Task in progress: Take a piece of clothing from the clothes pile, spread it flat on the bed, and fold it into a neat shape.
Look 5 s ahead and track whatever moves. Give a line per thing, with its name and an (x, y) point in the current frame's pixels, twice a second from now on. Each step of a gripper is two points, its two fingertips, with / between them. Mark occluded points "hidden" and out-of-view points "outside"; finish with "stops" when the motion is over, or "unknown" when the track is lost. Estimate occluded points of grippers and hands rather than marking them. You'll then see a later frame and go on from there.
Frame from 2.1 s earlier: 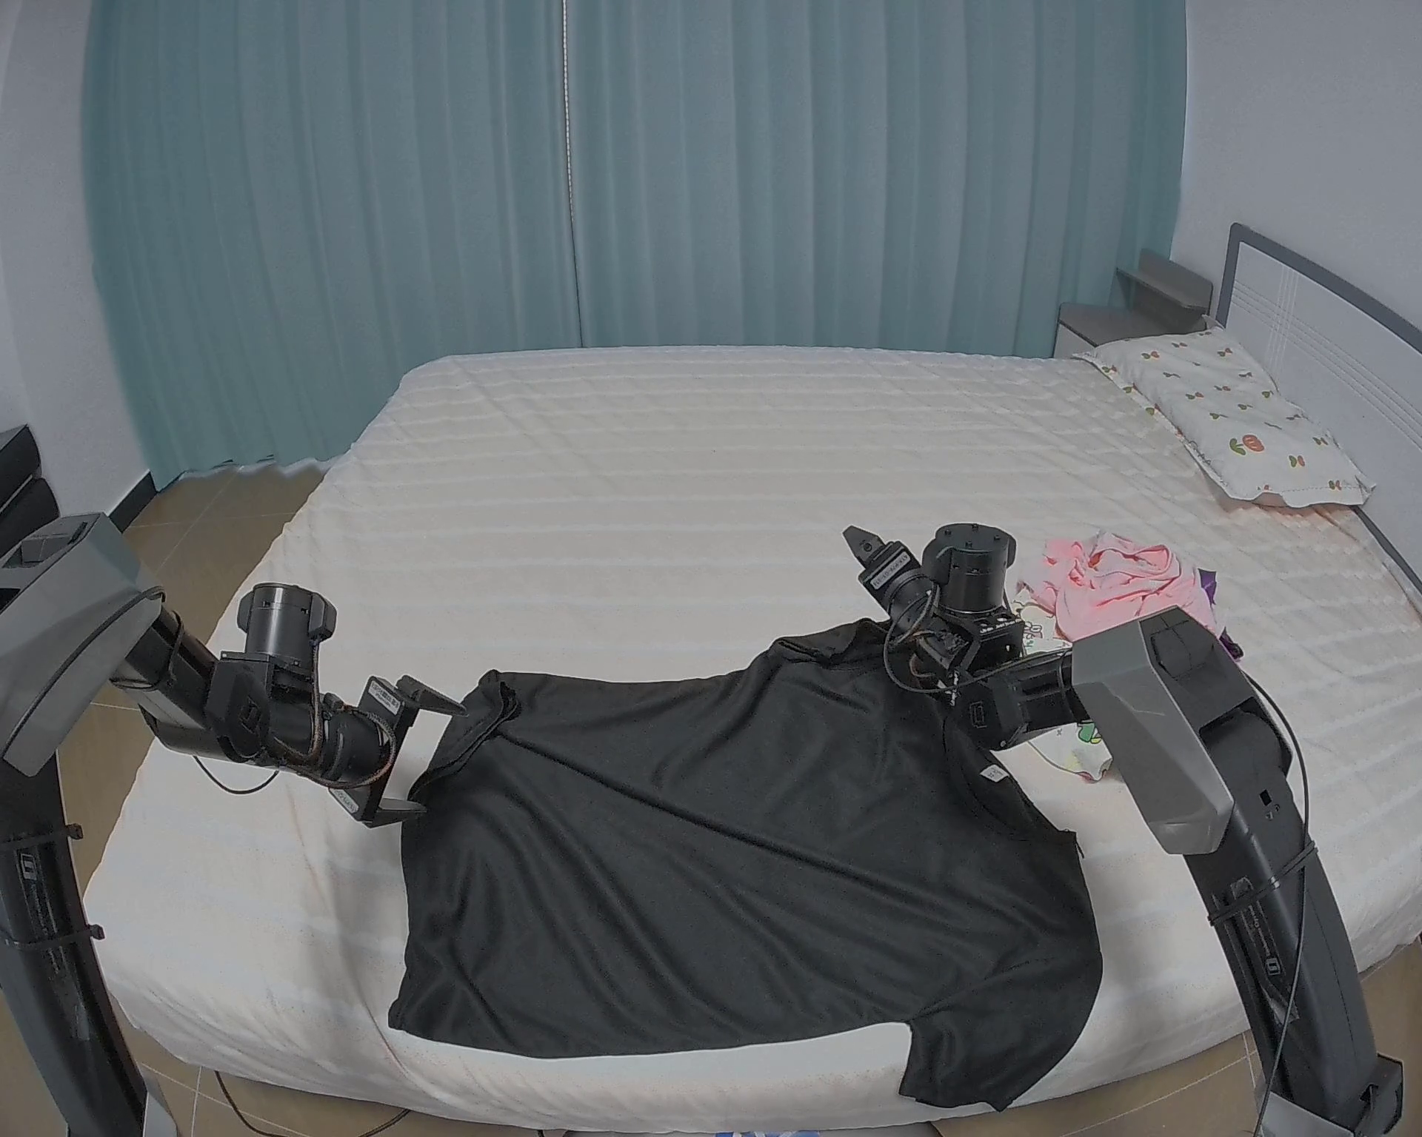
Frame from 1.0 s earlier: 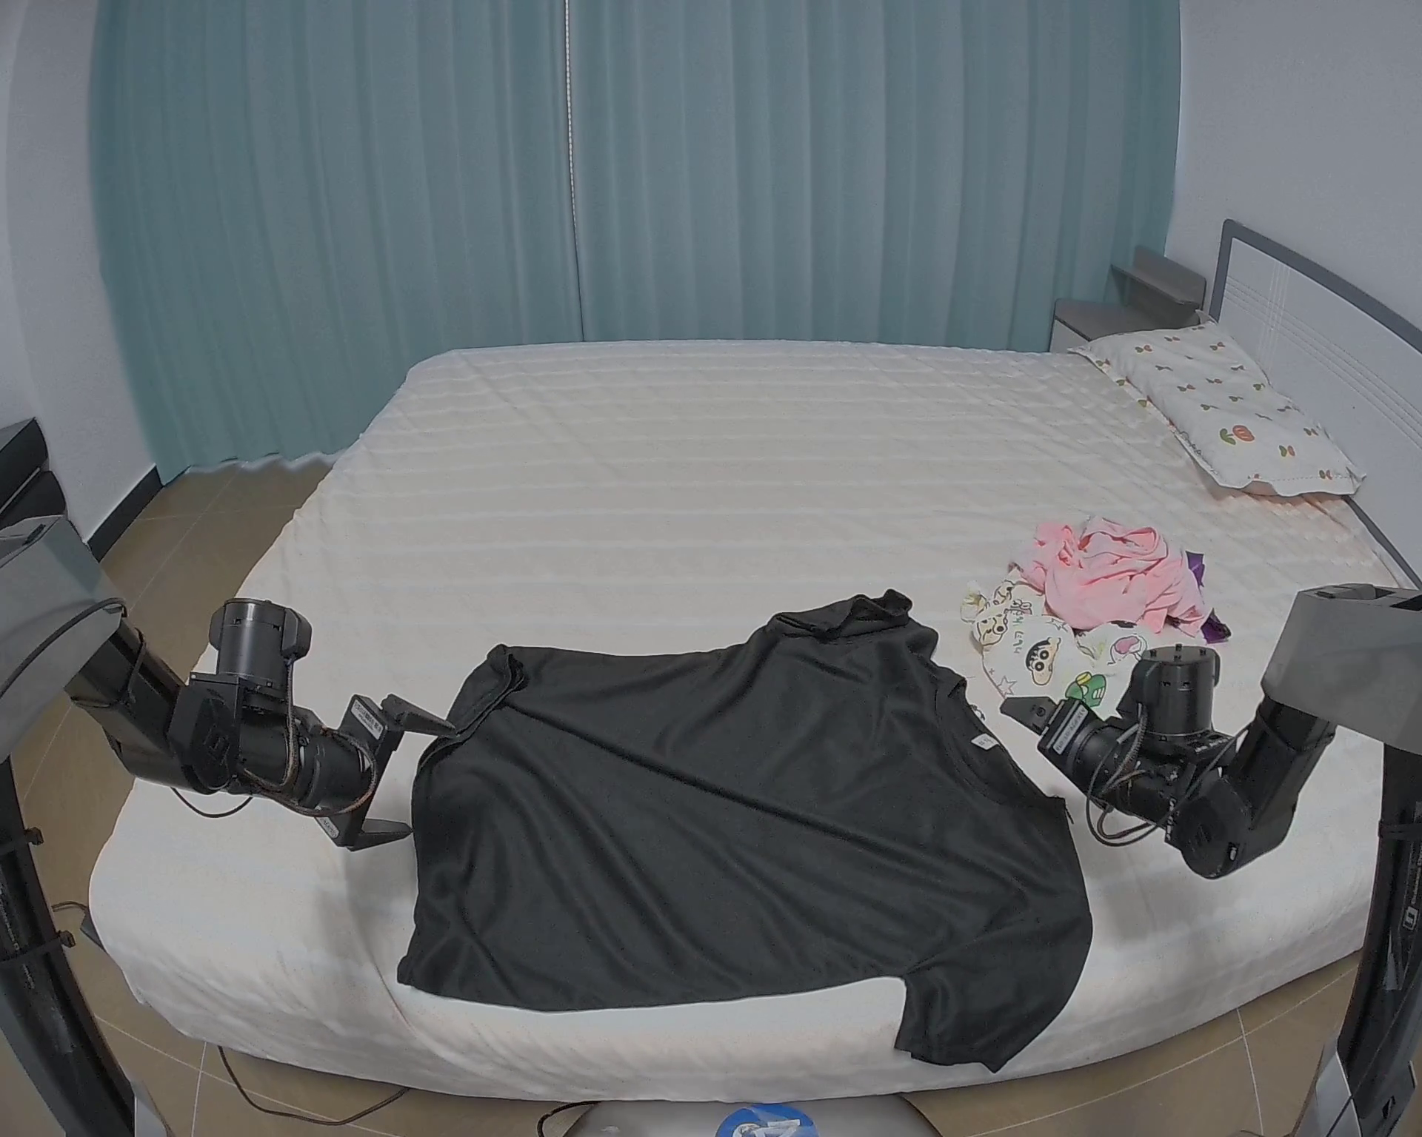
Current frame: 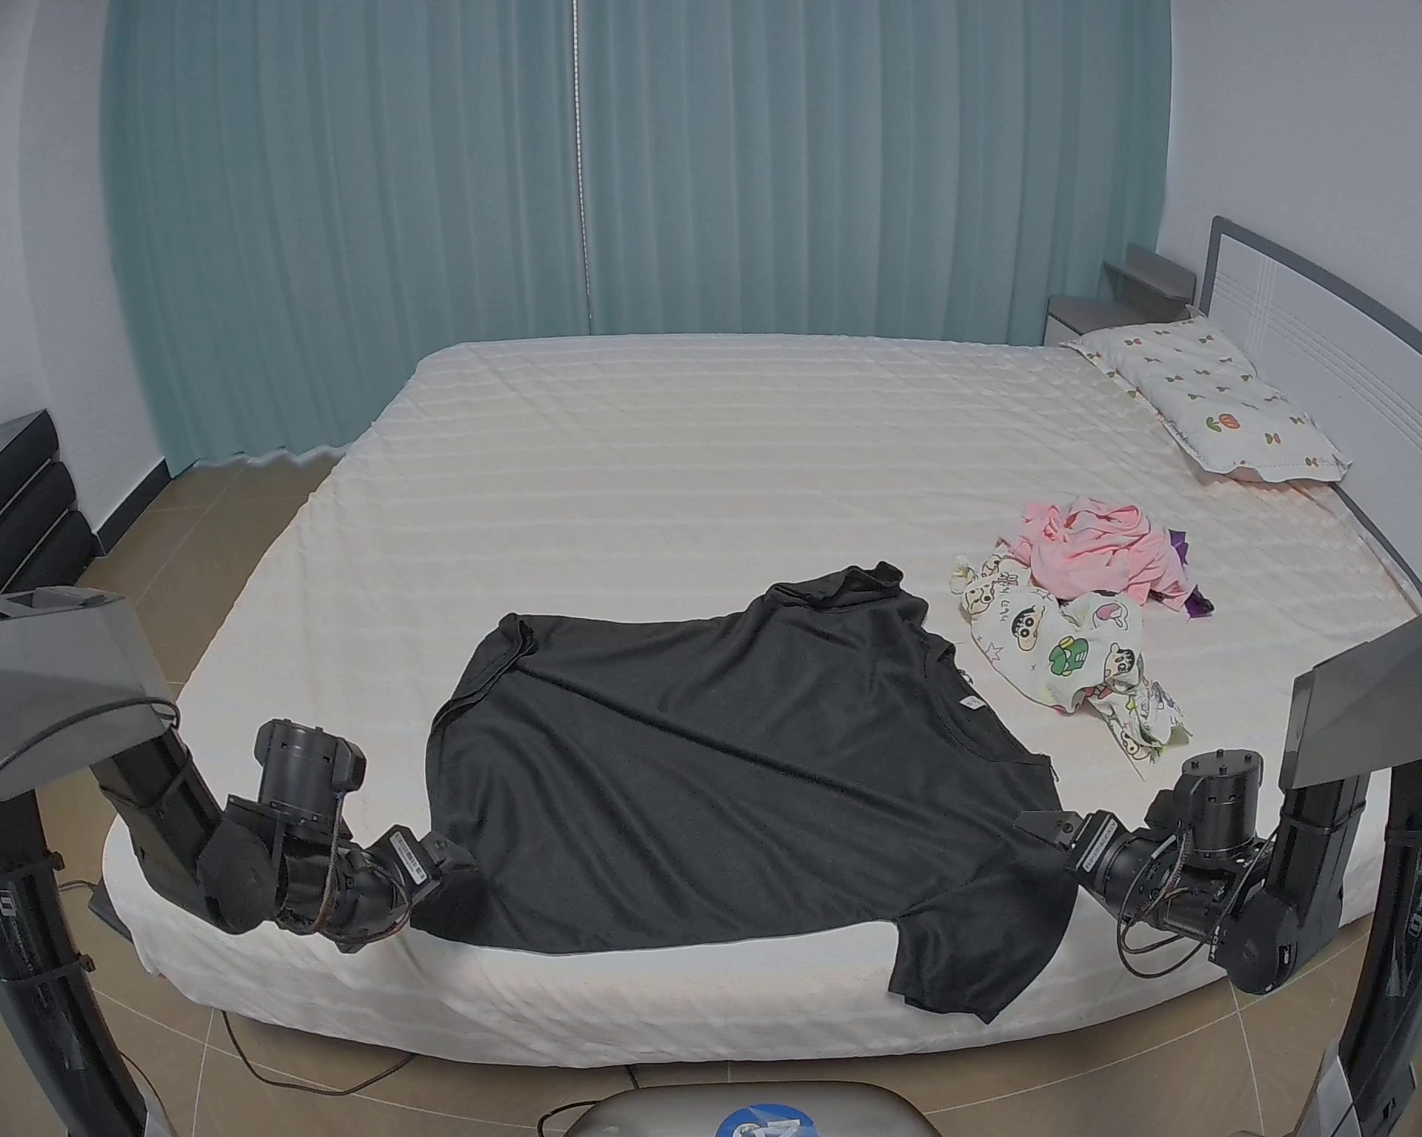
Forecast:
black T-shirt: (760, 784) (760, 784) (760, 786) (756, 786) (755, 788) (749, 799) (744, 808) (742, 811) (743, 823) (747, 869) (747, 884)
robot's left gripper: (400, 924)/(474, 864) (426, 929)/(456, 906) (421, 936)/(425, 933) (401, 940)/(406, 937) (398, 939)/(403, 936) (376, 958)/(381, 955) (362, 982)/(382, 974) (340, 965)/(420, 921) (345, 906)/(409, 838) stops
robot's right gripper: (1023, 814)/(1076, 866) (1021, 825)/(1074, 877) (1033, 868)/(1091, 912) (1028, 892)/(1090, 925) (1058, 925)/(1062, 926) (1077, 955)/(1081, 956) (1069, 972)/(1073, 972) (1043, 901)/(1102, 929) (1037, 797)/(1090, 836) (1007, 731)/(1060, 774) (1005, 773)/(1012, 778)

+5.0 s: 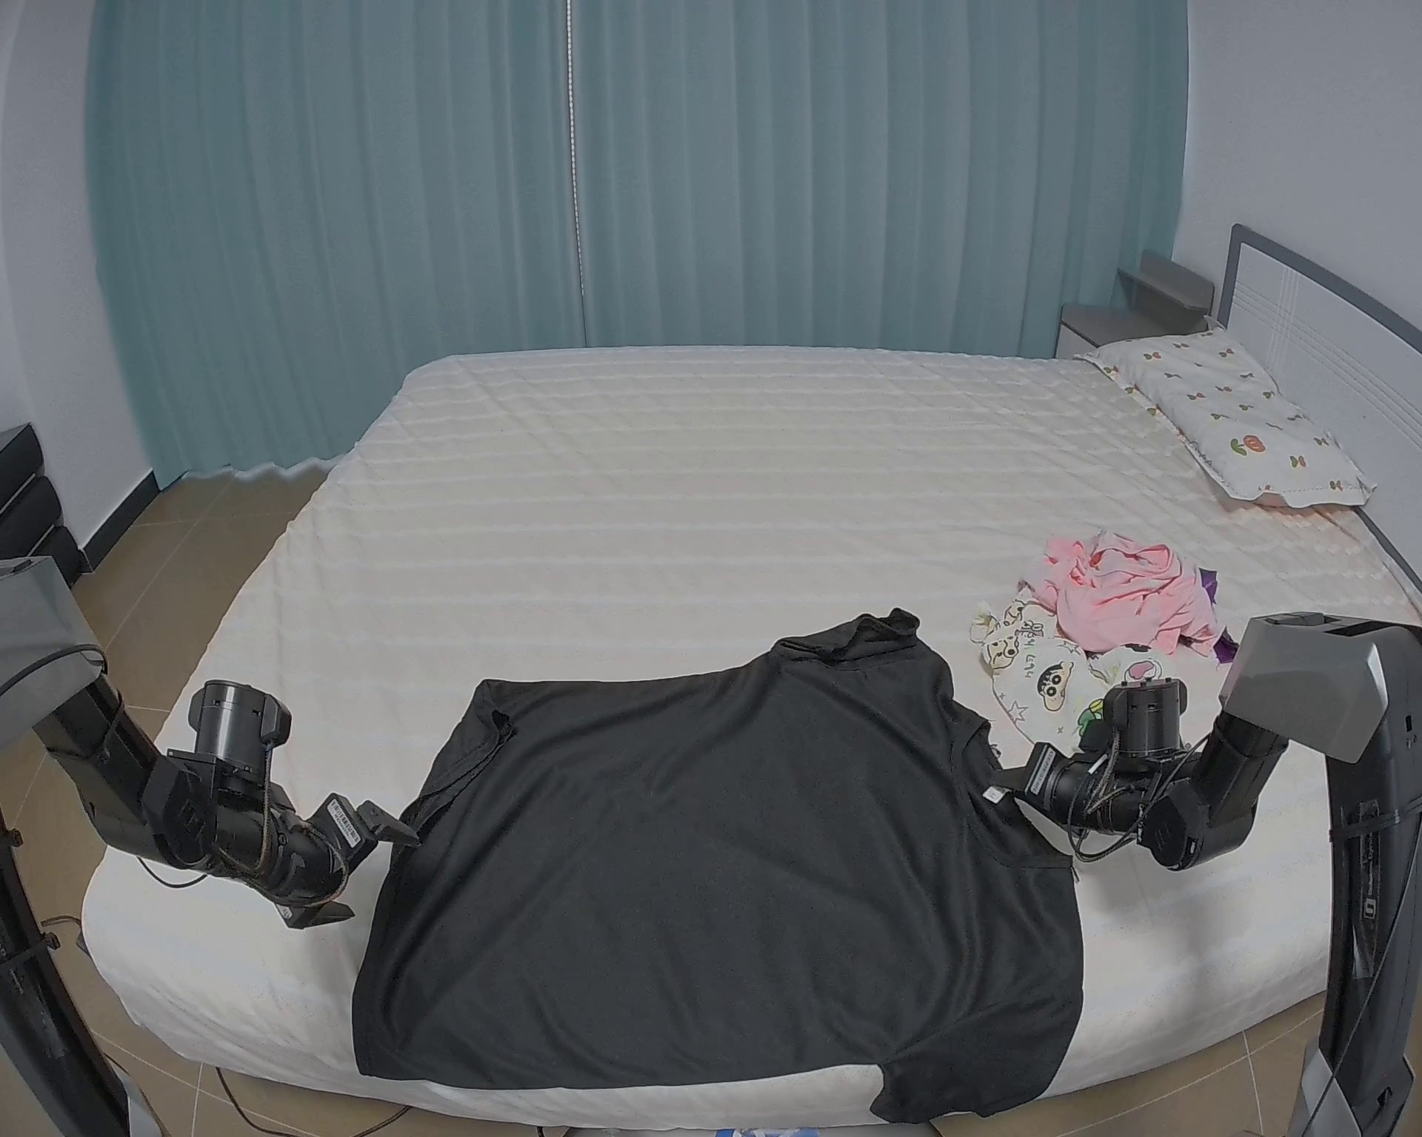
black T-shirt: (747, 884) (749, 882) (751, 877) (749, 862) (755, 846) (782, 846) (796, 862) (797, 886) stops
robot's left gripper: (353, 909)/(416, 840) (353, 910)/(416, 841) (354, 911)/(417, 842) (355, 912)/(418, 844) (357, 895)/(414, 818) (353, 892)/(408, 815) (362, 857)/(415, 776) (433, 742)/(497, 668) (495, 721)/(576, 671) (499, 731)/(585, 701) (512, 698)/(516, 696)
robot's right gripper: (1005, 773)/(1012, 778) (1034, 766)/(1036, 768) (1039, 748)/(1067, 778) (1040, 744)/(1090, 797) (1041, 750)/(1090, 805) (1042, 747)/(1091, 801) (1041, 748)/(1091, 802) (1043, 750)/(1097, 803) (1053, 760)/(1109, 815) (1059, 763)/(1105, 825) (1057, 786)/(1103, 846)

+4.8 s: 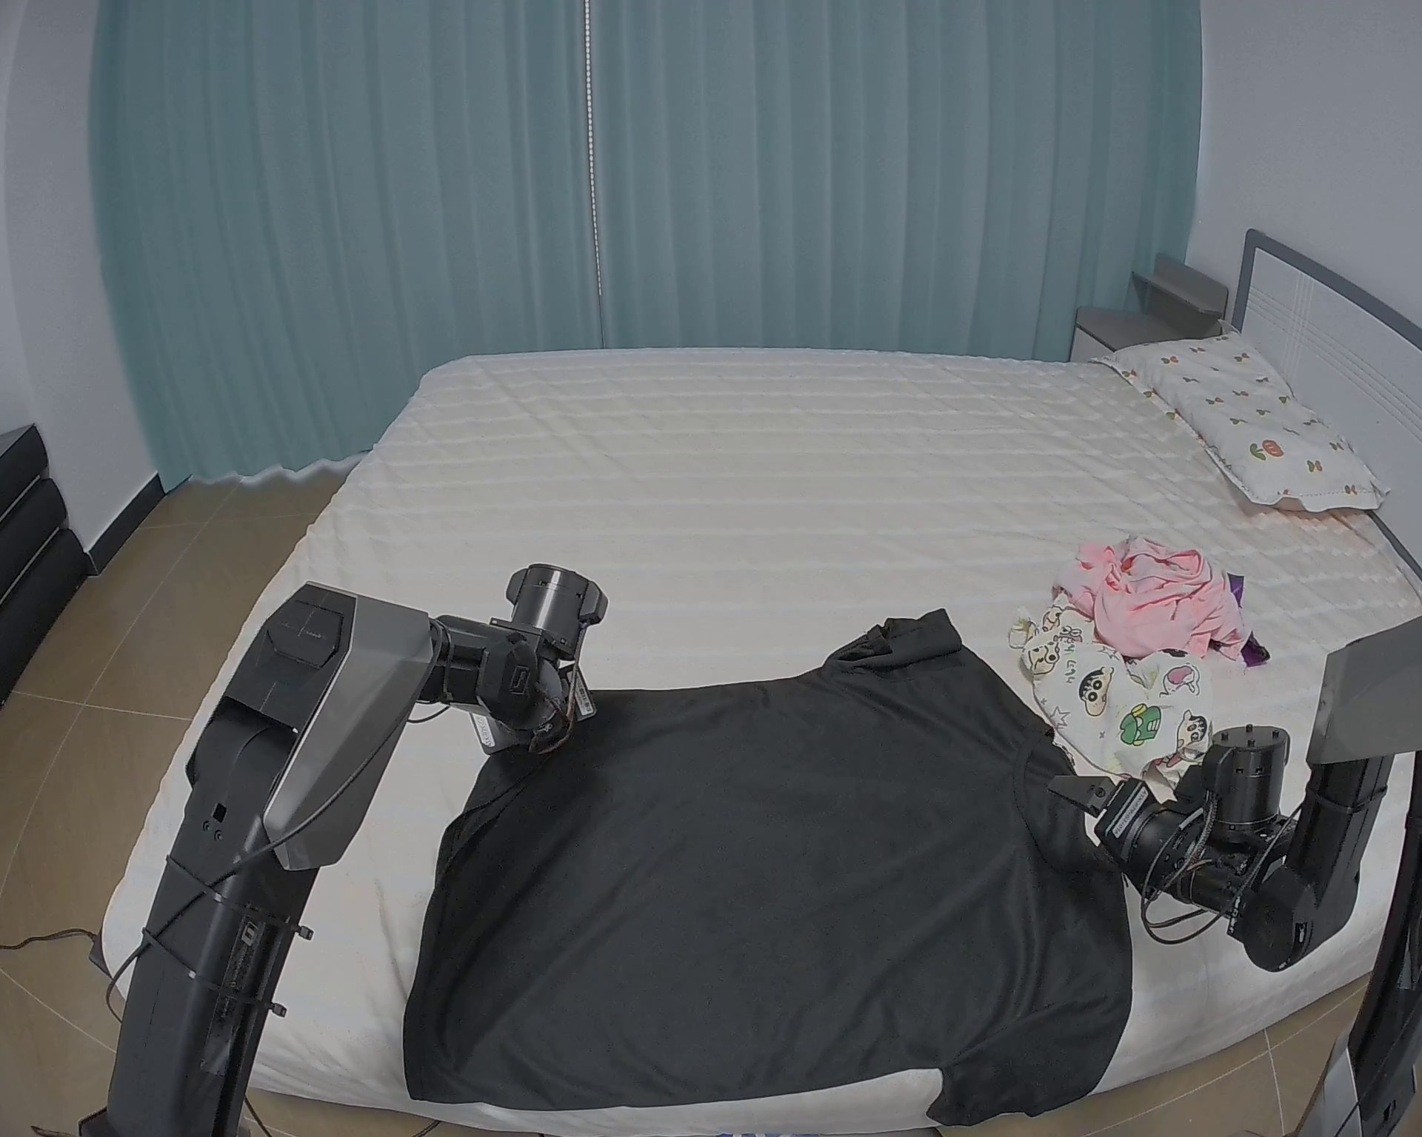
black T-shirt: (798, 890) (798, 890) (798, 890) (798, 890) (796, 890) (790, 887) (785, 885) (782, 886) (782, 886) (782, 848) (780, 820)
robot's left gripper: (514, 723)/(554, 708) (481, 683)/(486, 681) (468, 688)/(511, 662) (486, 734)/(567, 692) (502, 714)/(507, 712) (469, 690)/(474, 688) (461, 681)/(465, 678) (425, 696)/(471, 664) (424, 730)/(492, 675) (407, 813)/(473, 749) (391, 924)/(458, 872)
robot's right gripper: (1057, 782)/(1103, 842) (1057, 789)/(1103, 849) (1056, 794)/(1102, 854) (1057, 798)/(1103, 859) (1057, 800)/(1102, 860) (1055, 804)/(1101, 864) (1054, 803)/(1099, 862) (1051, 819)/(1096, 876) stops

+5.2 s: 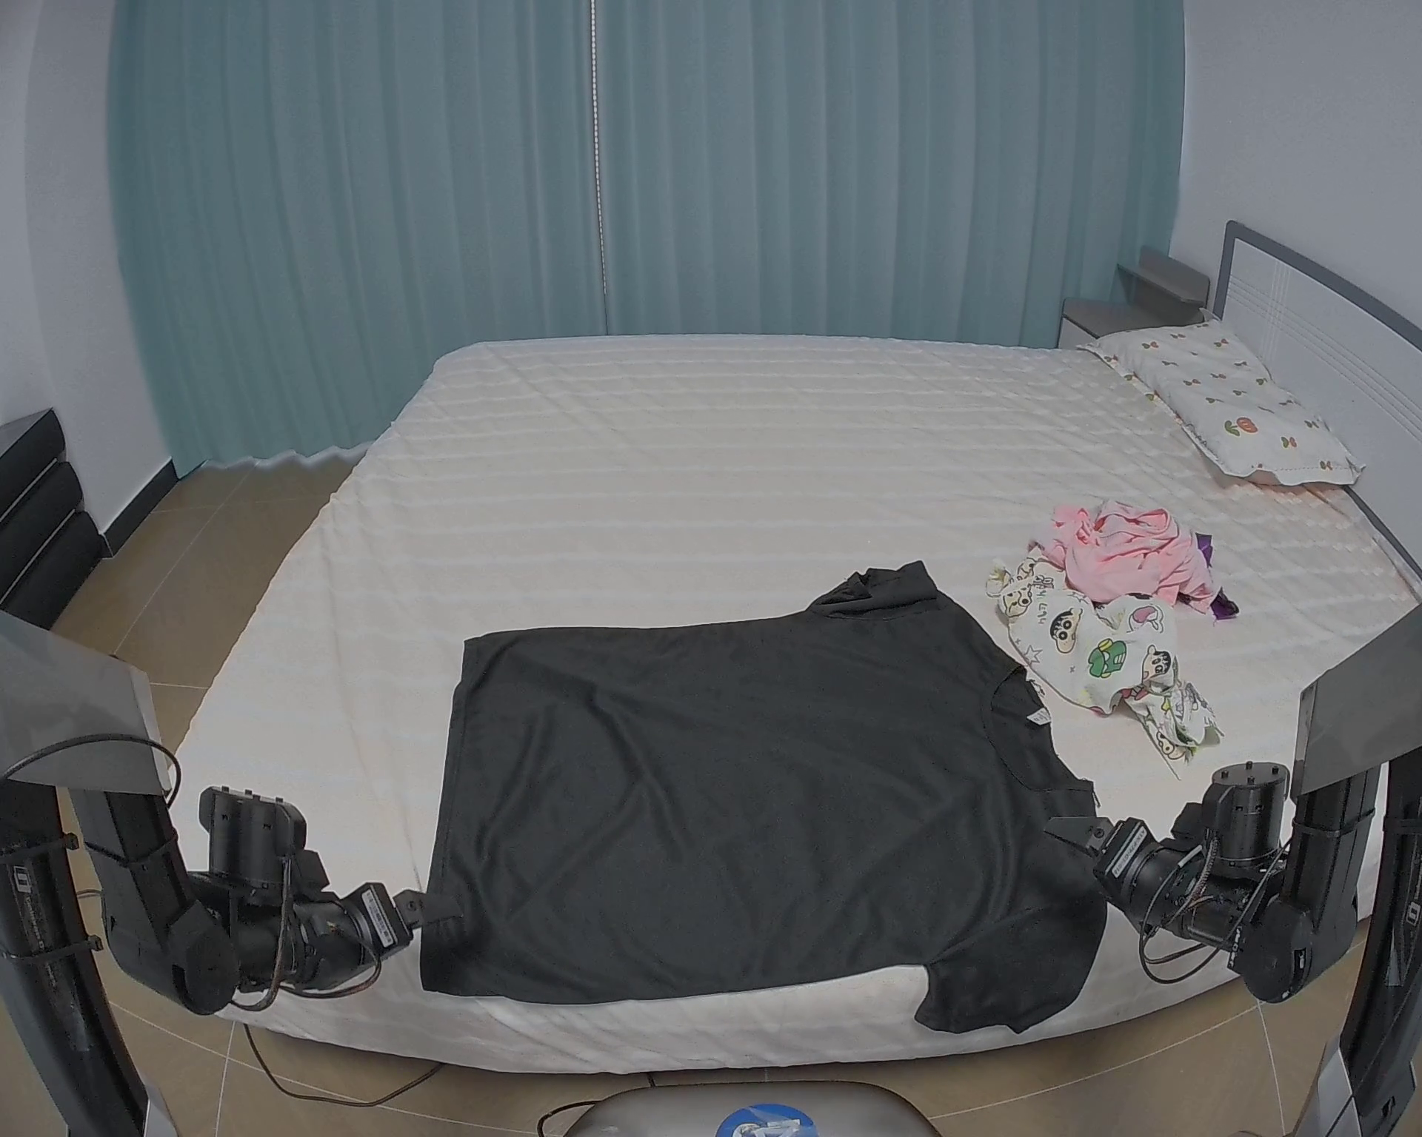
black T-shirt: (780, 808) (780, 808) (780, 808) (780, 808) (780, 805) (778, 802) (778, 800) (778, 797) (775, 775) stops
robot's left gripper: (388, 959)/(460, 919) (406, 947)/(484, 915) (422, 958)/(500, 934) (443, 961)/(448, 960) (445, 943)/(449, 941) (436, 926)/(440, 924) (433, 922)/(437, 920) (427, 923)/(431, 921) stops
robot's right gripper: (1053, 822)/(1097, 880) (1053, 822)/(1097, 879) (1052, 821)/(1097, 879) (1050, 824)/(1095, 881) (1048, 839)/(1101, 878) (1064, 850)/(1117, 882) (1051, 855)/(1104, 883) (1081, 856)/(1083, 858) (1081, 781)/(1083, 783) (1045, 745)/(1091, 779) (1047, 819)/(1094, 849)

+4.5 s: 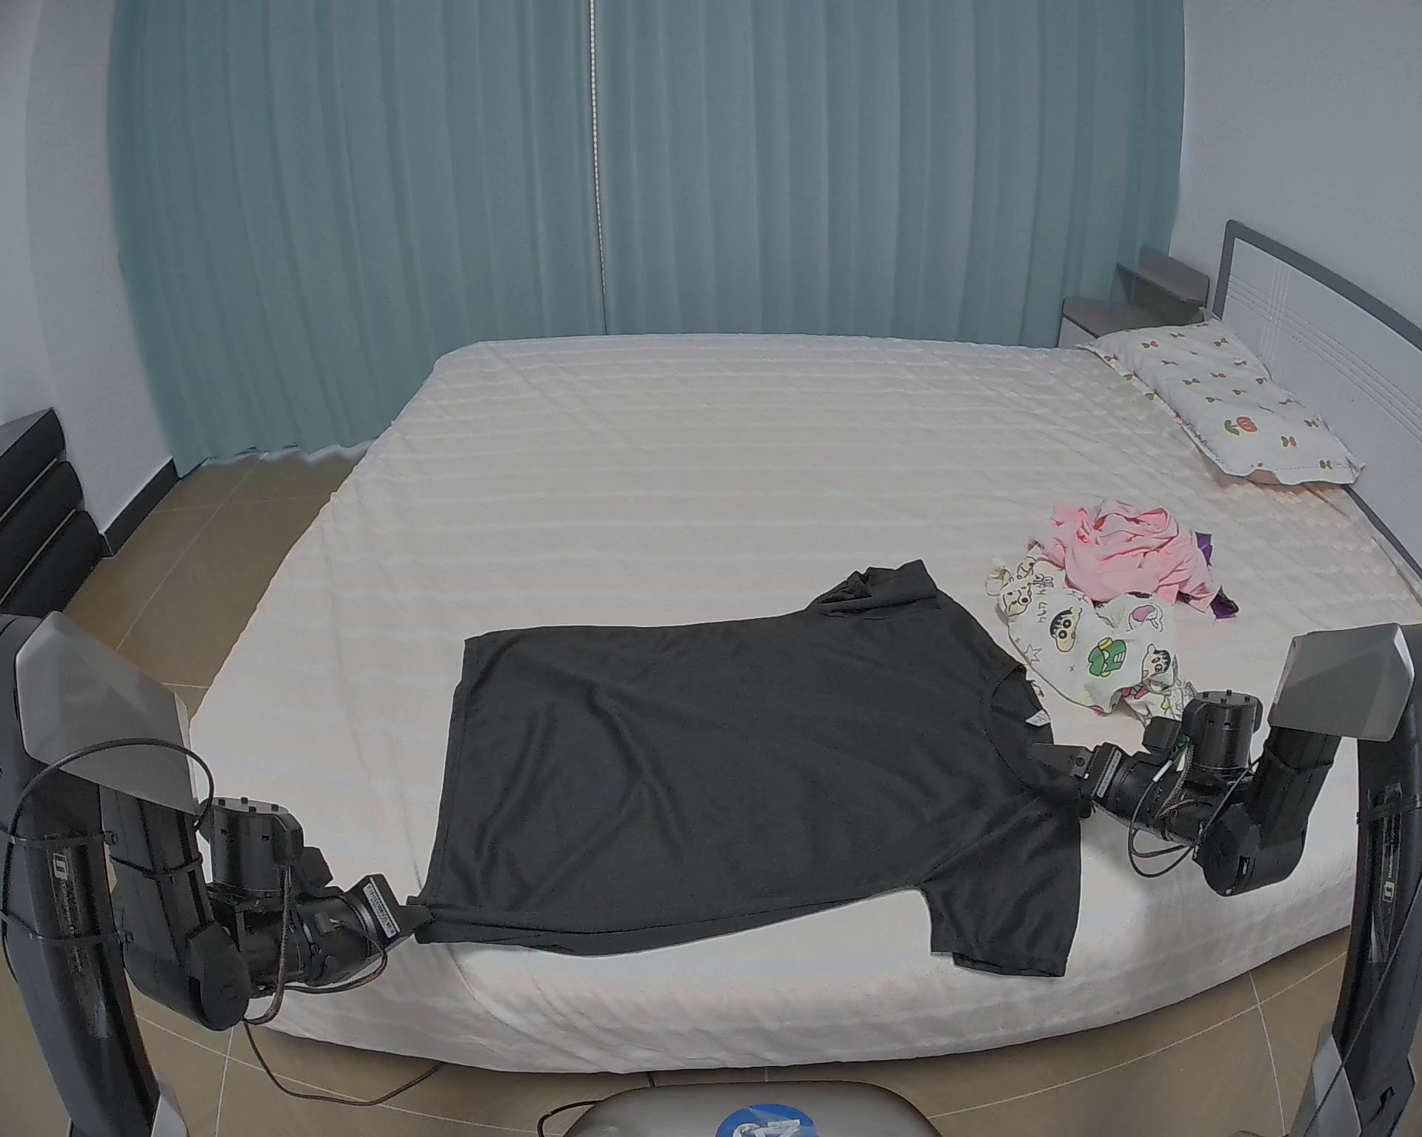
black T-shirt: (771, 773) (771, 773) (771, 773) (771, 771) (771, 771) (778, 774) (778, 789) (776, 818) (774, 847) (771, 849) (769, 809)
robot's left gripper: (425, 915)/(428, 912) (425, 914)/(428, 912) (417, 910)/(421, 907) (413, 900)/(417, 897) (413, 898)/(416, 895) (403, 886)/(407, 883) (384, 907)/(387, 905) (369, 927)/(374, 926) (356, 995)/(361, 994) (350, 991)/(355, 991) (356, 885)/(360, 883)
robot's right gripper: (1045, 745)/(1091, 779) (1047, 819)/(1094, 849) (1018, 849)/(1070, 873) (1033, 866)/(1086, 888) (1043, 876)/(1049, 878) (1093, 889)/(1096, 890) (1117, 926)/(1120, 927) (1122, 977)/(1125, 977) (1131, 984)/(1134, 984) (1133, 969)/(1135, 969) (1121, 876)/(1124, 876)

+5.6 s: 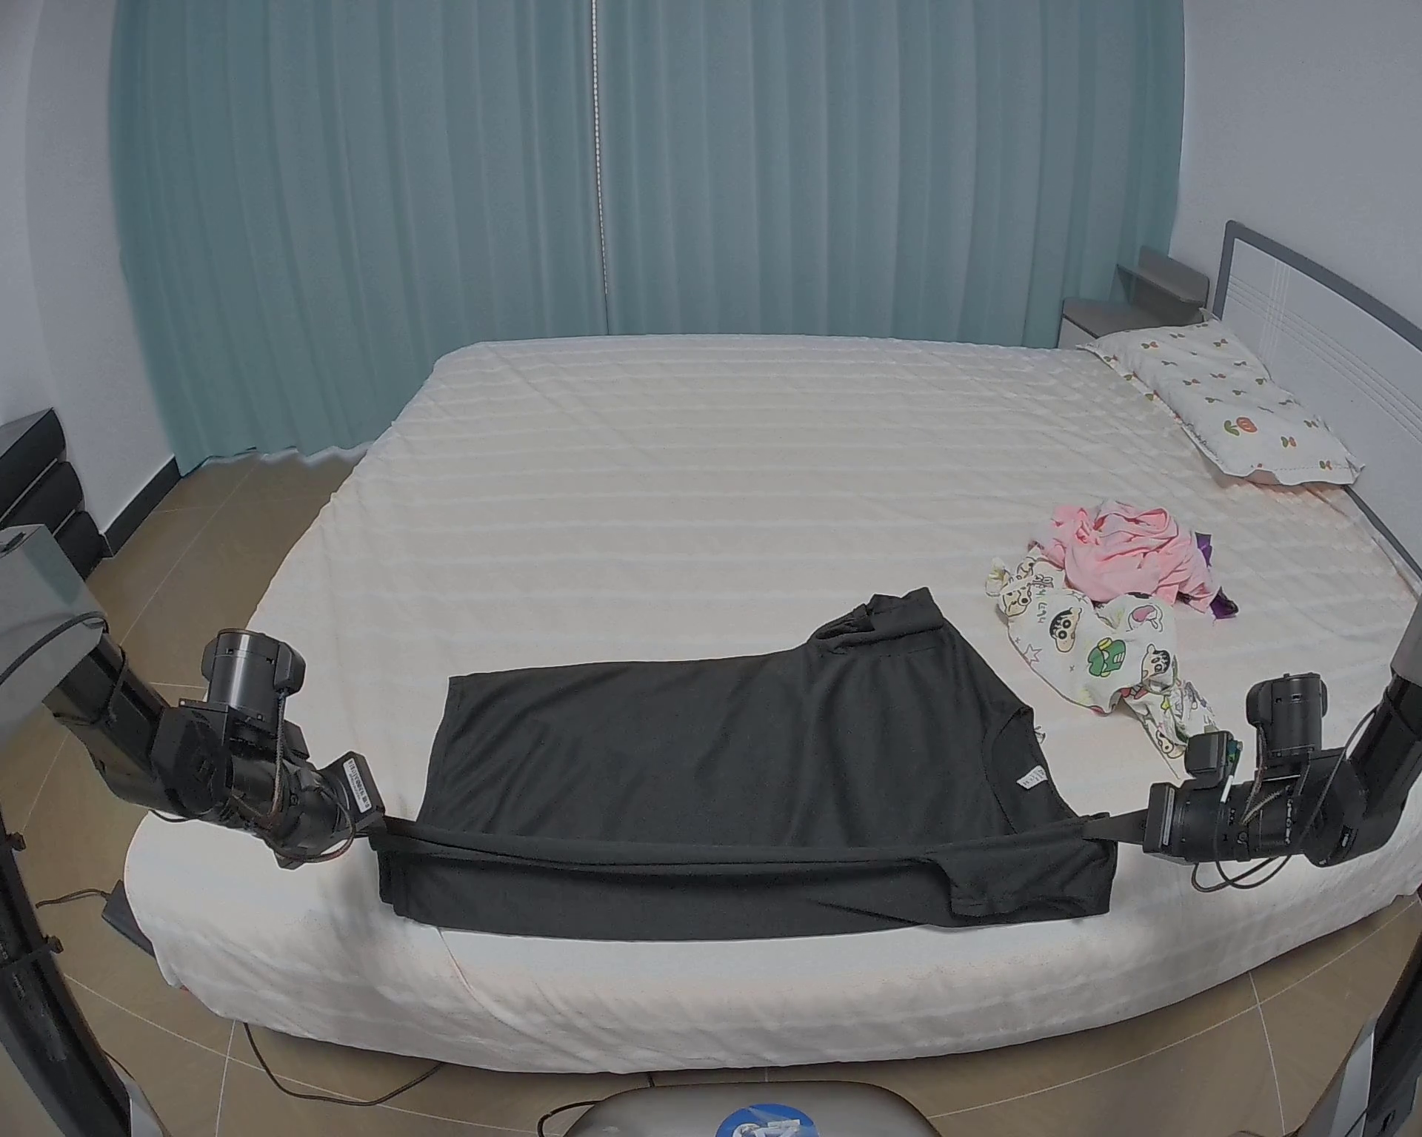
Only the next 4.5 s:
robot's left gripper: (380, 823)/(384, 821) (405, 811)/(409, 808) (407, 809)/(411, 806) (400, 810)/(441, 777) (382, 833)/(447, 770) (381, 868)/(439, 792) stops
robot's right gripper: (1087, 823)/(1090, 824) (1054, 773)/(1056, 774) (1049, 761)/(1051, 762) (1017, 754)/(1062, 775) (1038, 734)/(1083, 789) (1021, 768)/(1067, 843) (989, 781)/(1037, 854) (974, 791)/(1011, 839) (999, 814)/(1002, 818) (1011, 797)/(1014, 801)

